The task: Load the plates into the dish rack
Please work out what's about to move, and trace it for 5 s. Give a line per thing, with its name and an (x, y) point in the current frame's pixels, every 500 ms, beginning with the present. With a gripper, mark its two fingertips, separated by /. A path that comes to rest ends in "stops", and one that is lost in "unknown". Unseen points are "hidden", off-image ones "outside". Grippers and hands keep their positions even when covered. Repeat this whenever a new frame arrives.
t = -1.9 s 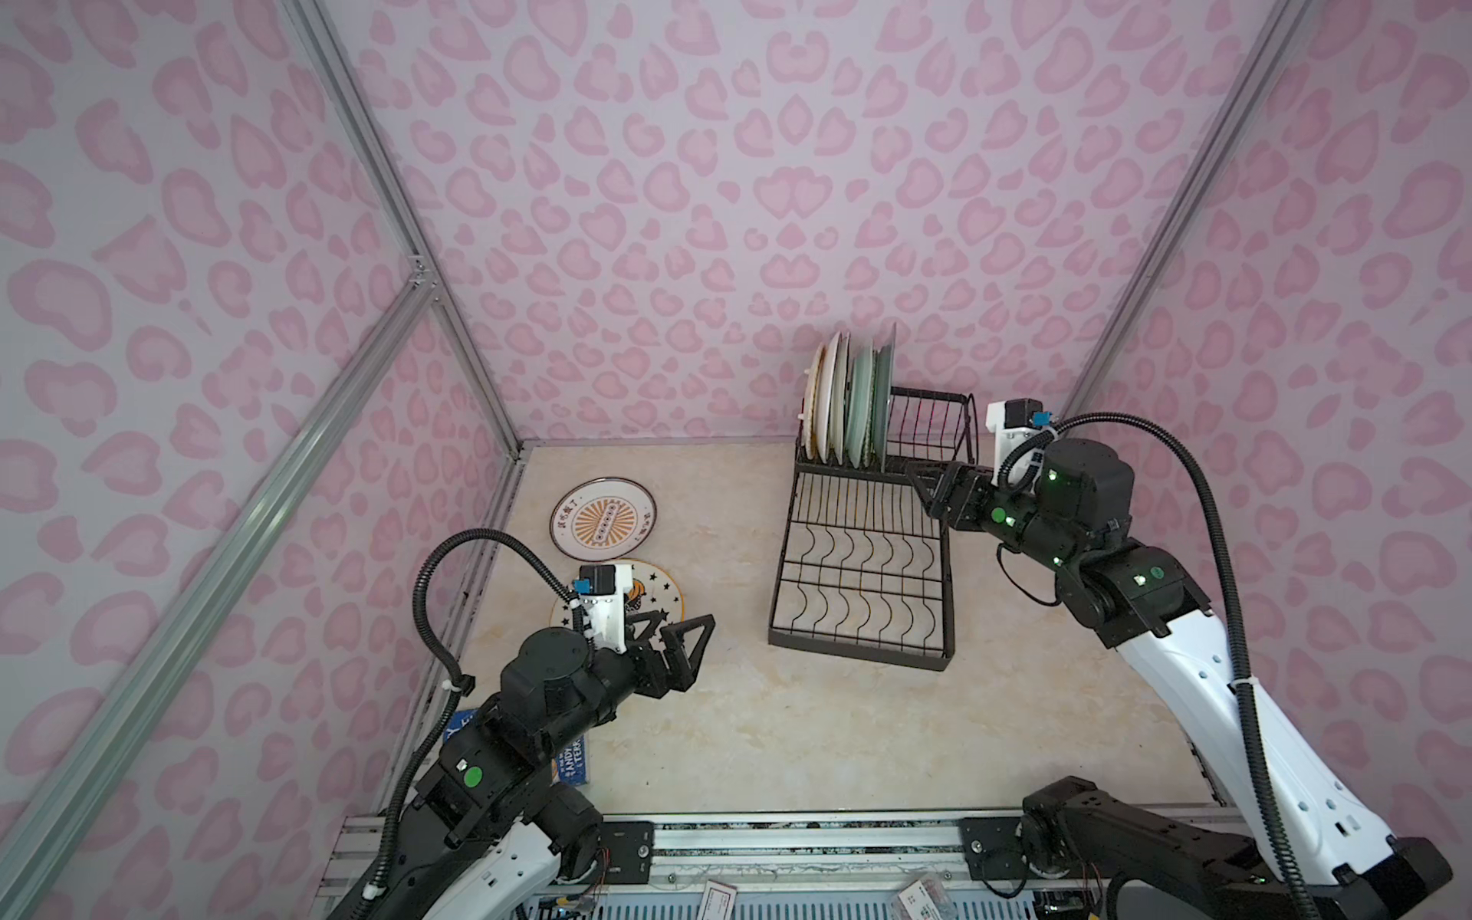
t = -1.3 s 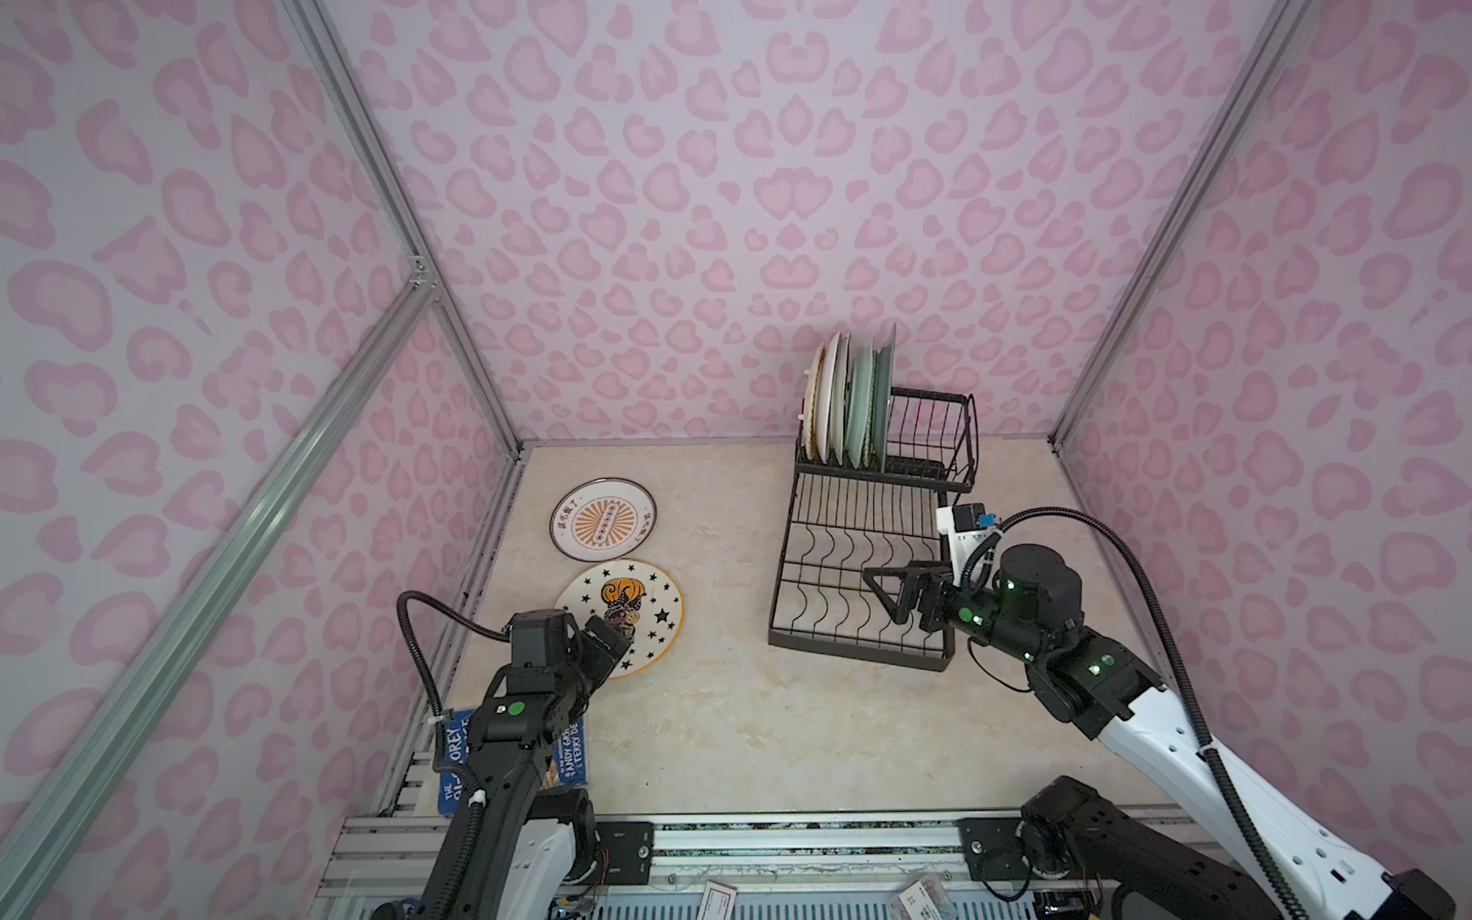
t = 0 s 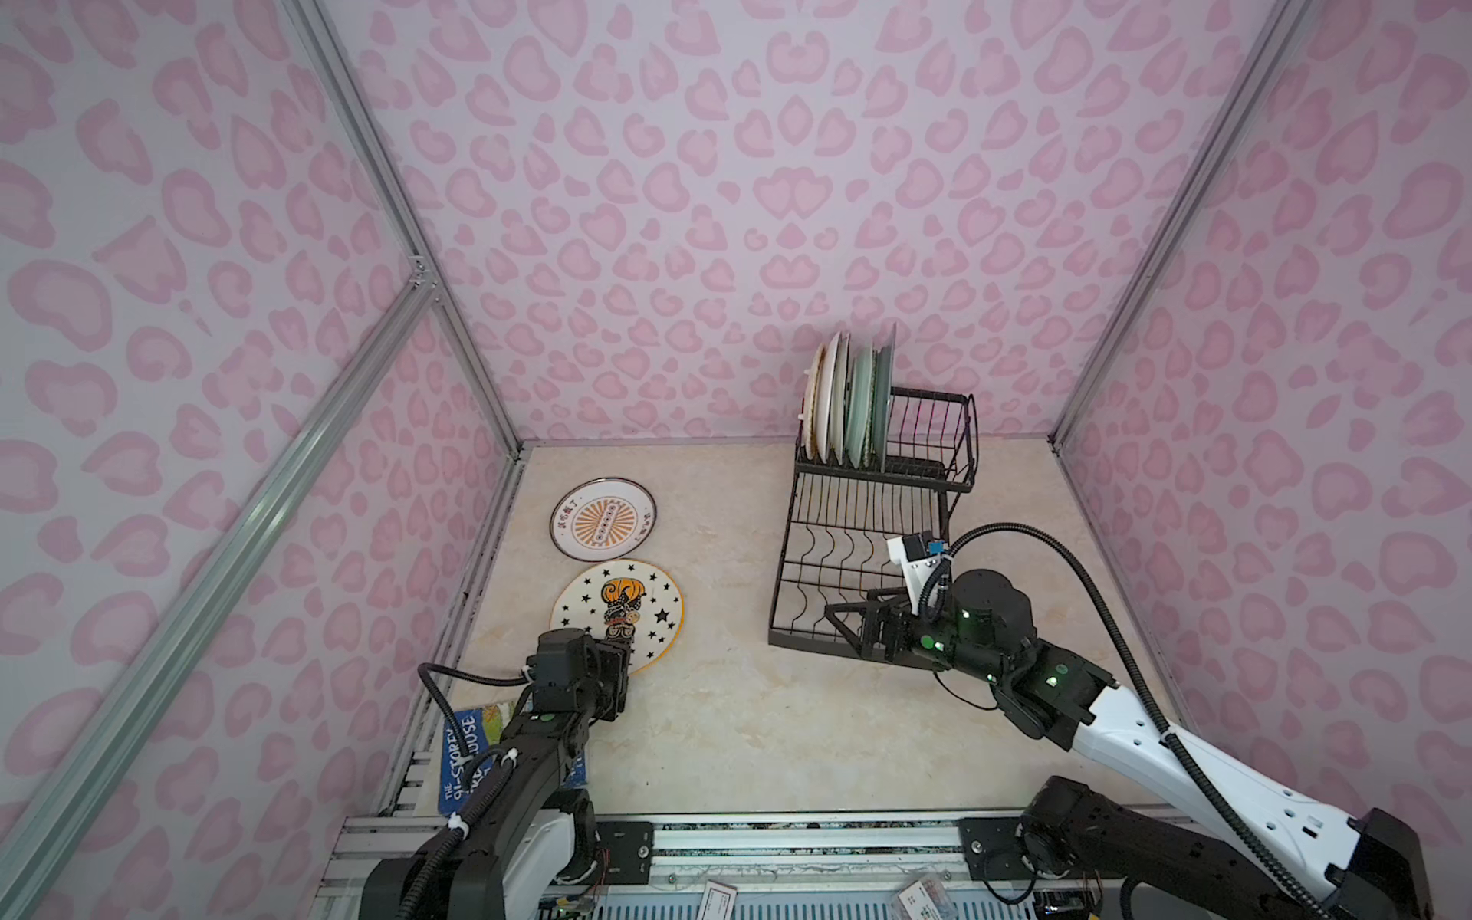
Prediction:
cream plate with black stars: (616, 616) (616, 612) (621, 609) (629, 621) (643, 612) (663, 584) (685, 561) (720, 559) (725, 557) (718, 566) (736, 567)
robot's left gripper: (624, 678)/(627, 644) (622, 671)/(622, 659) (619, 657)/(619, 653) (619, 674)/(620, 669) (624, 668)/(625, 664) (626, 630)/(627, 625) (661, 612)/(663, 608) (688, 606)/(691, 602) (695, 609)/(697, 605) (691, 610)/(694, 604) (667, 597)/(695, 552)
robot's right gripper: (827, 609)/(866, 595) (829, 610)/(868, 597) (833, 610)/(873, 597) (833, 615)/(875, 602) (826, 623)/(870, 607) (817, 625)/(862, 595) (775, 631)/(810, 570) (749, 649)/(762, 587) (731, 620)/(740, 581) (727, 608)/(728, 602) (739, 607)/(741, 602)

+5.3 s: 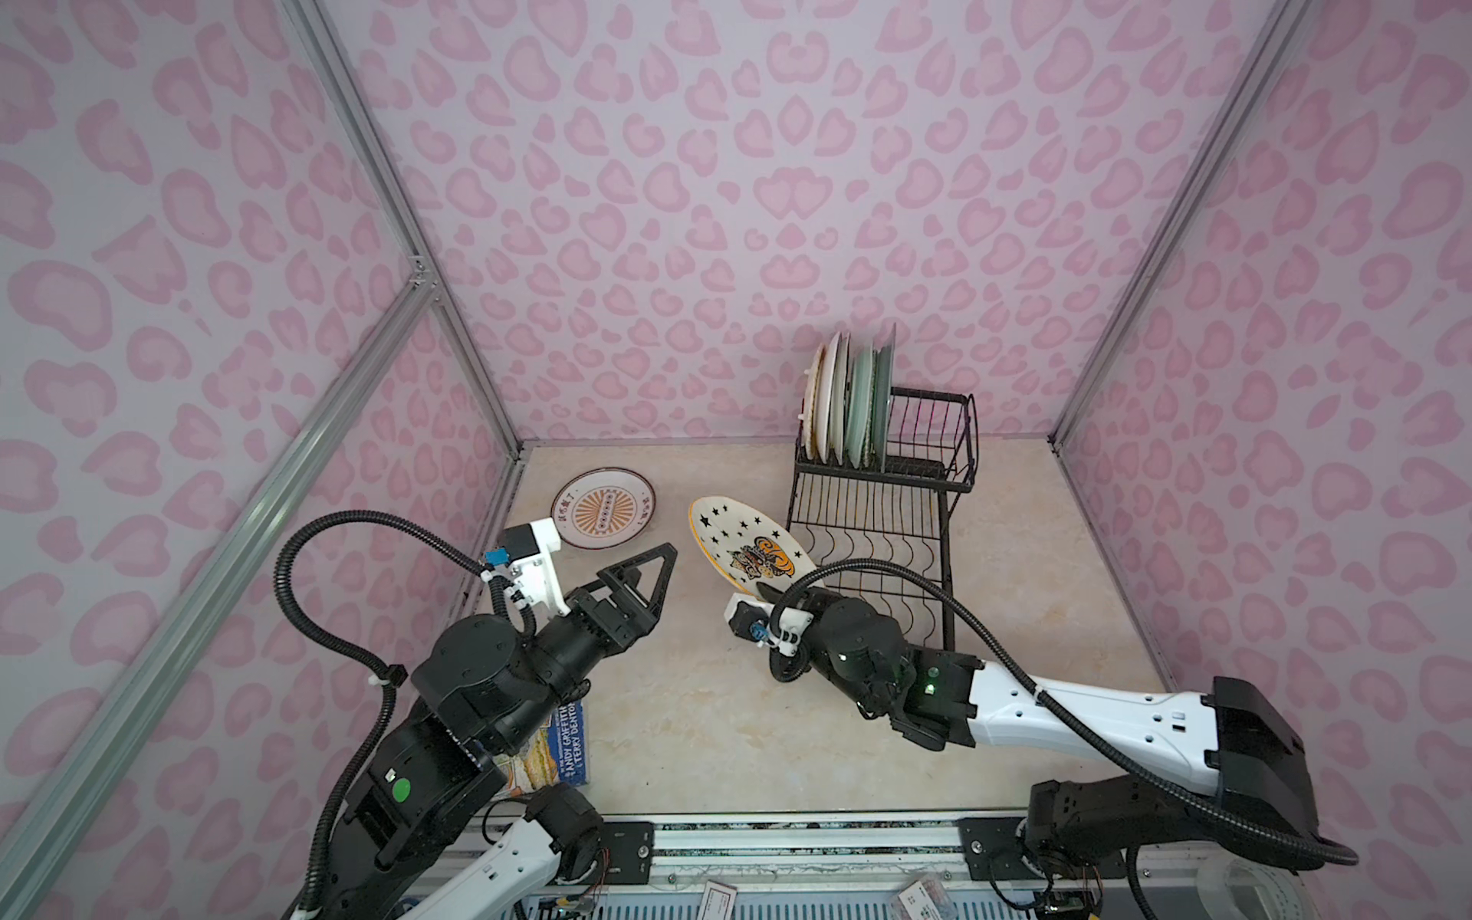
cream plate with black stars: (752, 552) (800, 472) (873, 427) (945, 382) (945, 378) (930, 385) (924, 389) (920, 392) (917, 398) stops
robot's left gripper: (640, 568)/(675, 548) (640, 582)/(690, 603) (644, 606)/(696, 641) (649, 631)/(698, 665) (625, 644)/(674, 674) stops
robot's right gripper: (756, 593)/(758, 587) (809, 529)/(815, 524) (891, 433)/(898, 430) (954, 379)/(961, 379) (925, 382)/(931, 383) (921, 369)/(927, 370) (912, 374)/(918, 376) (908, 375)/(913, 377) (906, 384)/(911, 385) (903, 385)/(911, 386) (897, 373)/(912, 377)

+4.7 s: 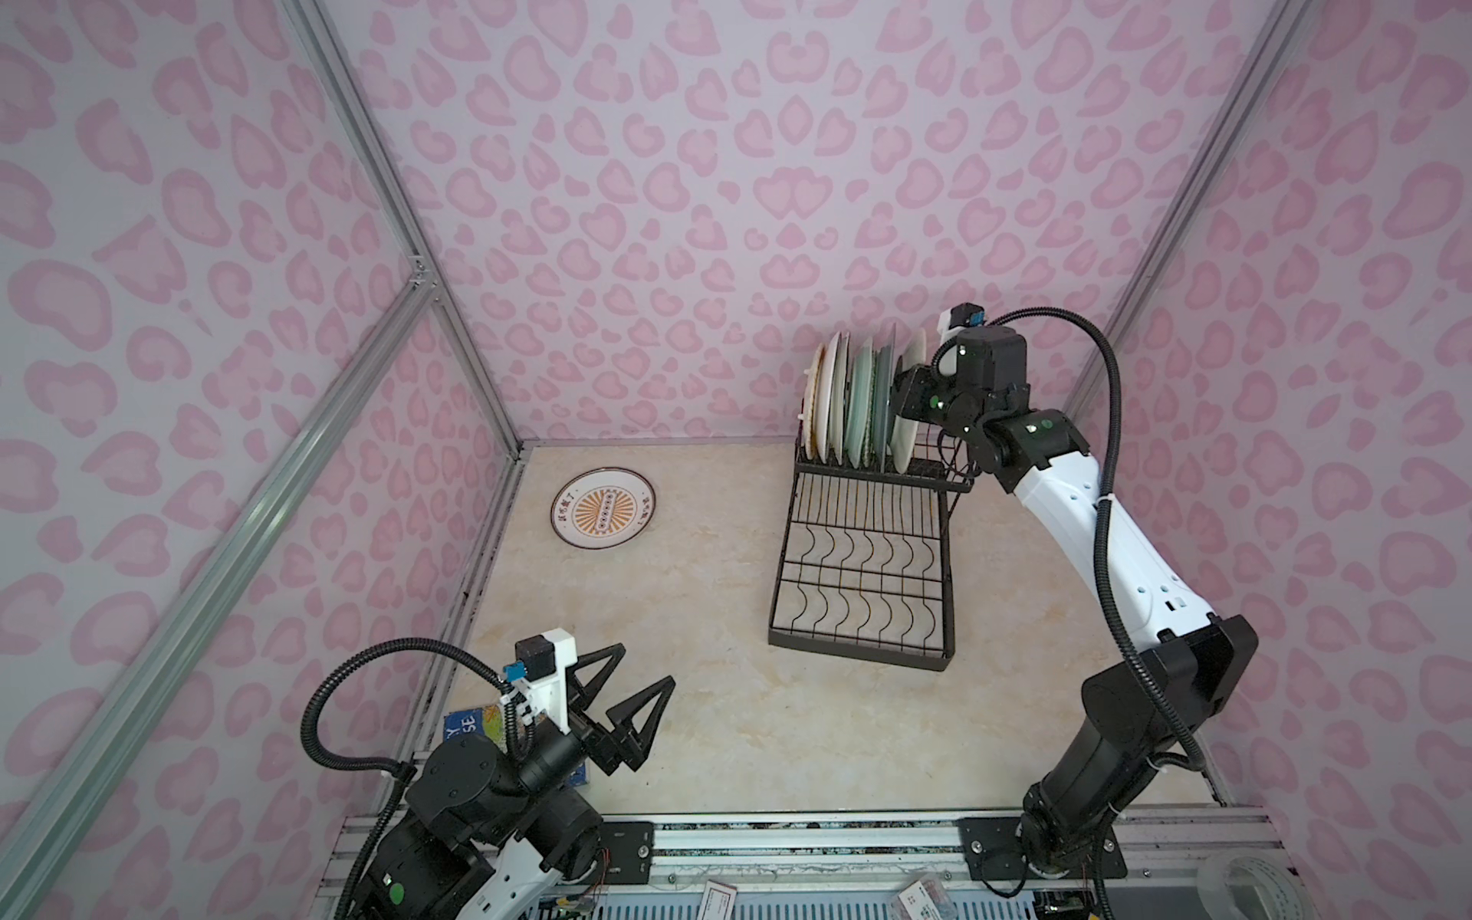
robot's left gripper: (626, 647)/(673, 678) (625, 646)/(672, 678) (625, 645)/(673, 675) (623, 642)/(673, 666) (632, 640)/(684, 651) (652, 631)/(705, 623) (647, 605)/(686, 573) (585, 590)/(602, 544) (578, 573)/(587, 536) (580, 551)/(587, 519) (585, 537)/(587, 525)
robot's right gripper: (898, 377)/(910, 380) (897, 371)/(914, 374) (907, 362)/(931, 368) (933, 386)/(994, 397) (948, 469)/(1007, 472) (910, 548)/(960, 541) (848, 609)/(889, 584) (827, 632)/(864, 599) (820, 646)/(853, 607) stops

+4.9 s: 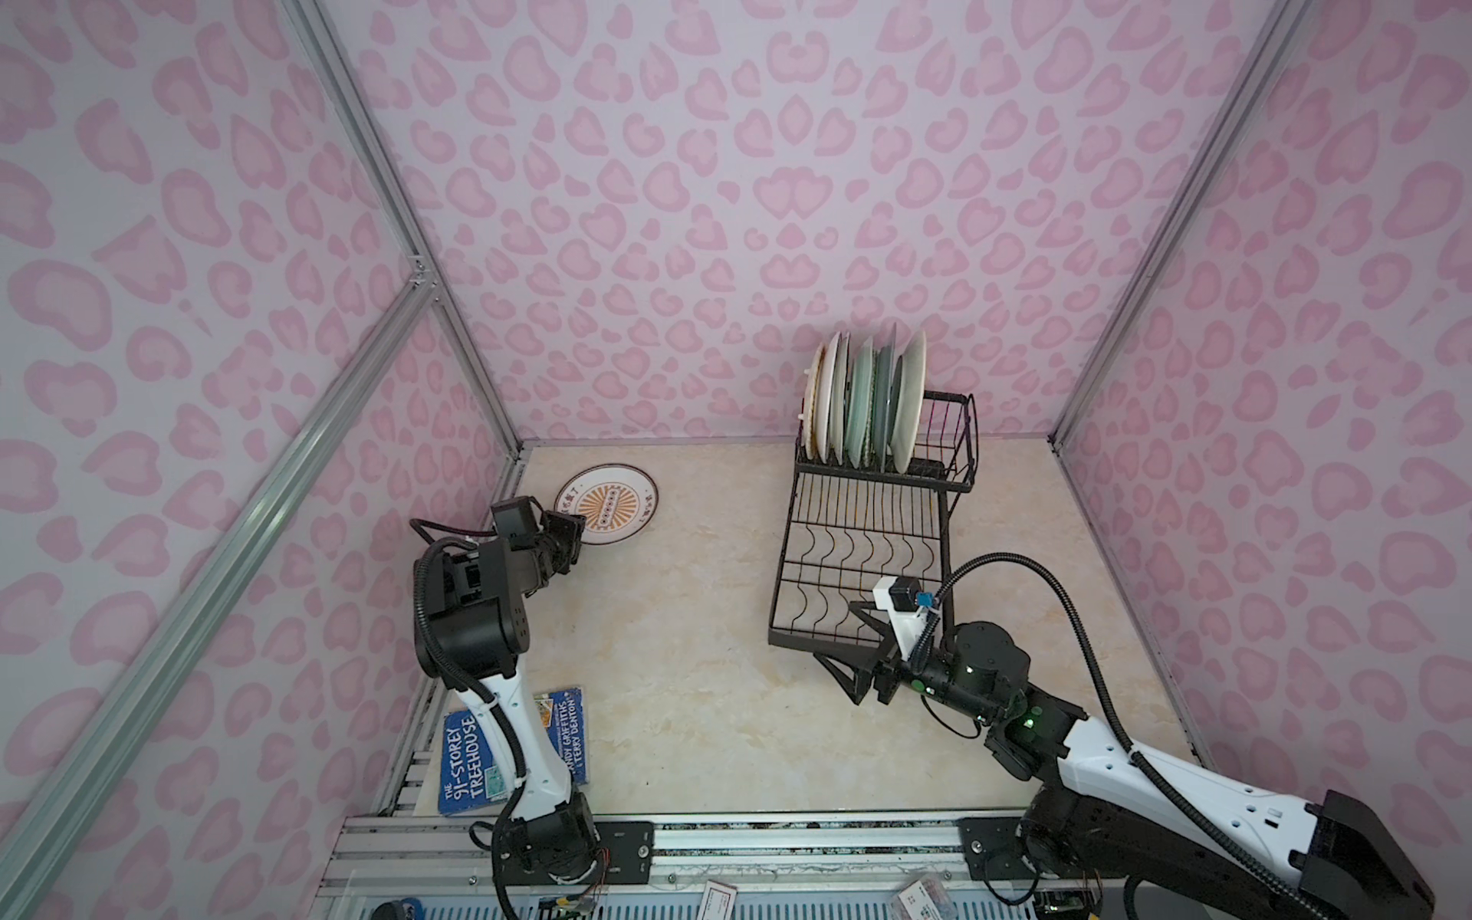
white plate with orange sunburst: (605, 504) (610, 495) (614, 513) (672, 593) (706, 588) (727, 585) (727, 586) (727, 586) (758, 550) (784, 485) (911, 379)
robot's left gripper: (583, 540)/(587, 521) (585, 525)/(585, 522) (576, 548)/(578, 544) (625, 620)/(628, 616) (667, 620)/(670, 617) (684, 601)/(688, 598) (680, 604)/(684, 600) (674, 613)/(696, 590) (658, 588)/(704, 565) (627, 588)/(687, 610) (660, 608)/(714, 645)
robot's right gripper: (815, 650)/(848, 608) (820, 651)/(855, 611) (821, 634)/(864, 587) (792, 669)/(828, 604) (755, 670)/(772, 609) (741, 657)/(752, 612) (737, 632)/(743, 611) (742, 629)/(743, 625) (764, 604)/(766, 601) (791, 538)/(794, 535) (902, 412)/(906, 410)

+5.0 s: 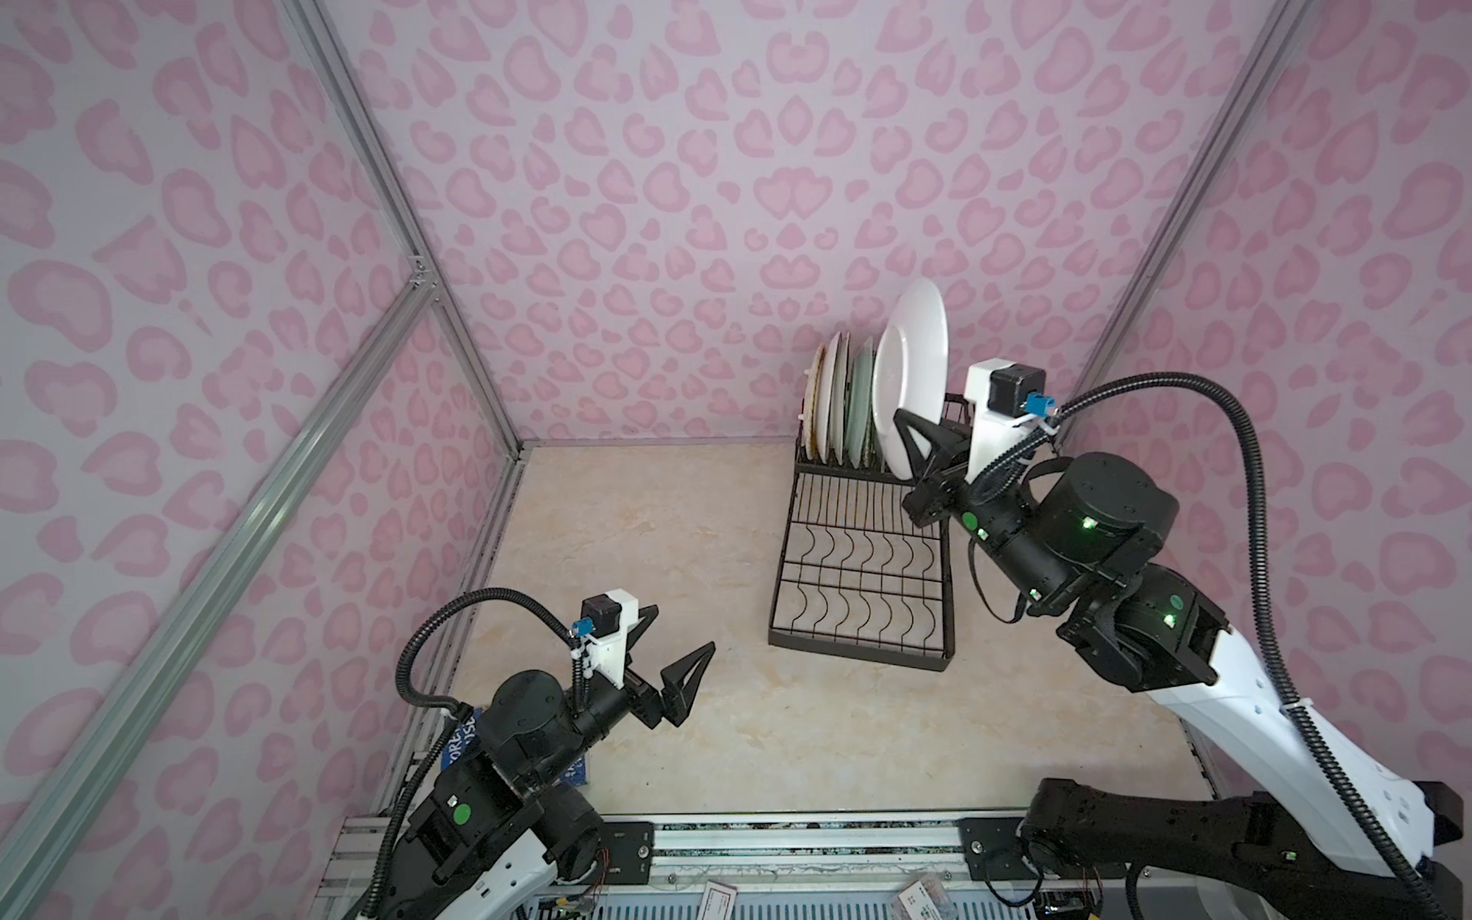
white plate with orange sunburst: (911, 379) (1007, 345) (987, 358) (966, 371) (945, 384) (940, 392) (935, 400) stops
robot's right gripper: (902, 412)/(906, 410) (989, 358)/(993, 358) (955, 368)/(959, 369) (936, 380)/(939, 381) (935, 380)/(938, 381) (926, 385)/(928, 385) (928, 395)/(930, 396) (926, 402)/(928, 403) (919, 401)/(932, 404) (921, 392)/(936, 394) (934, 378)/(956, 382)

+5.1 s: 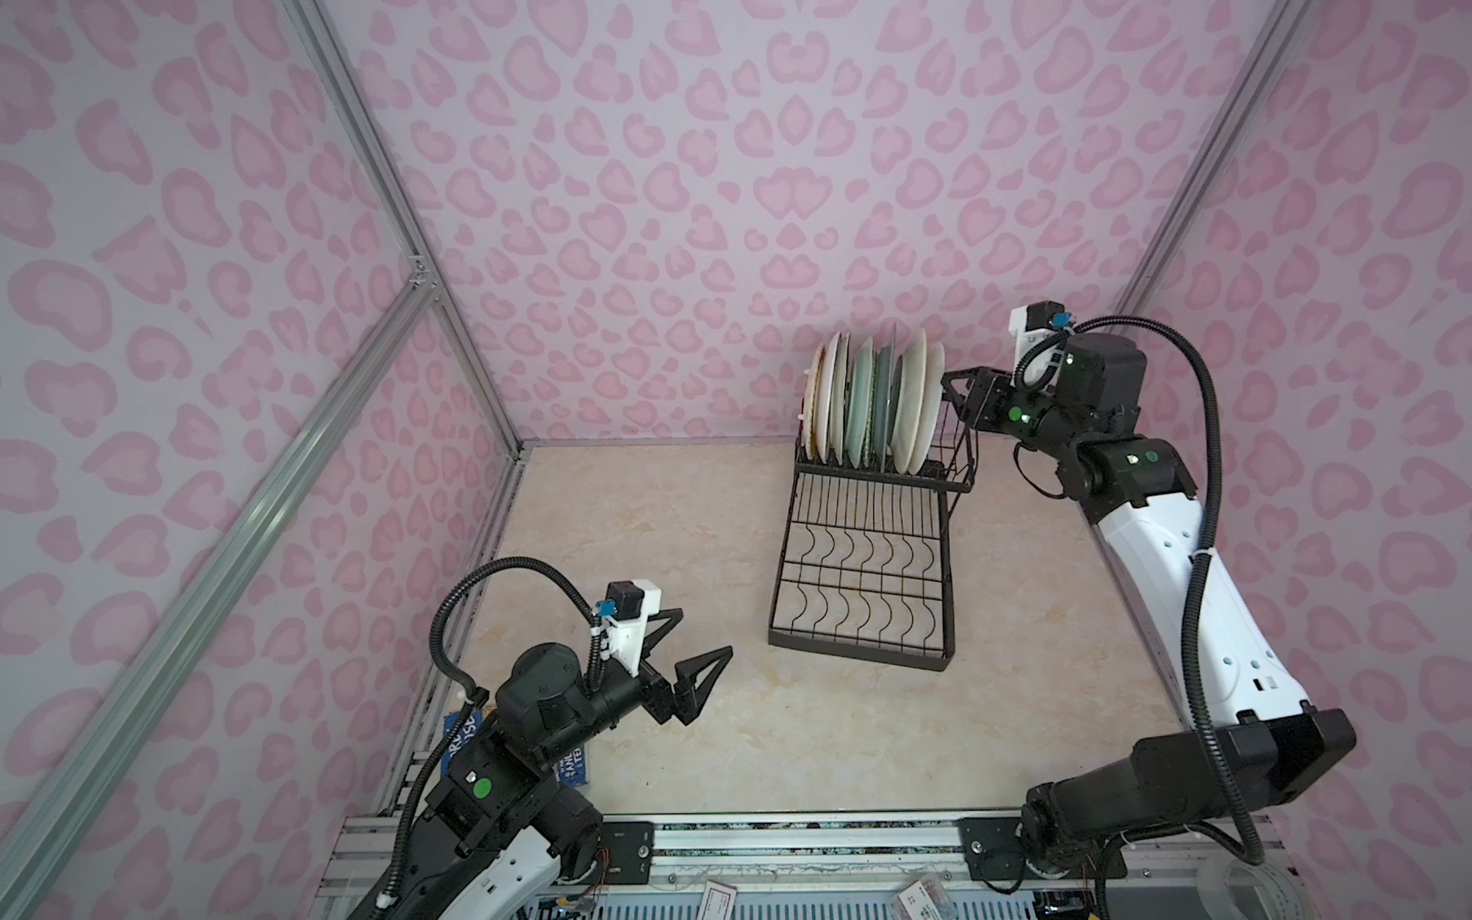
cream plate with black stars: (909, 402) (909, 402) (909, 402) (908, 402) (907, 401) (906, 400) (882, 402) (832, 415) (817, 424) stops
white plate with orange sunburst: (927, 407) (927, 407) (927, 407) (926, 407) (926, 407) (925, 407) (904, 409) (850, 420) (833, 429) stops
black wire dish rack: (874, 522) (874, 522) (874, 522) (874, 522) (874, 522) (874, 522) (856, 526) (816, 540) (805, 548) stops
robot's left gripper: (684, 613)/(731, 650) (686, 611)/(734, 639) (715, 603)/(766, 604) (752, 578)/(791, 579) (767, 576)/(790, 577) (777, 581)/(781, 581) (766, 588)/(769, 588) (727, 619)/(730, 618) (713, 632)/(715, 632) (714, 632)/(717, 631) (681, 613)/(743, 604)
robot's right gripper: (943, 377)/(967, 381) (984, 454)/(1018, 460) (958, 576)/(989, 588) (941, 592)/(967, 602) (942, 598)/(953, 601) (945, 601)/(948, 602) (935, 599)/(937, 599) (898, 605)/(900, 606) (888, 615)/(890, 615) (892, 618)/(895, 619) (888, 592)/(907, 596)

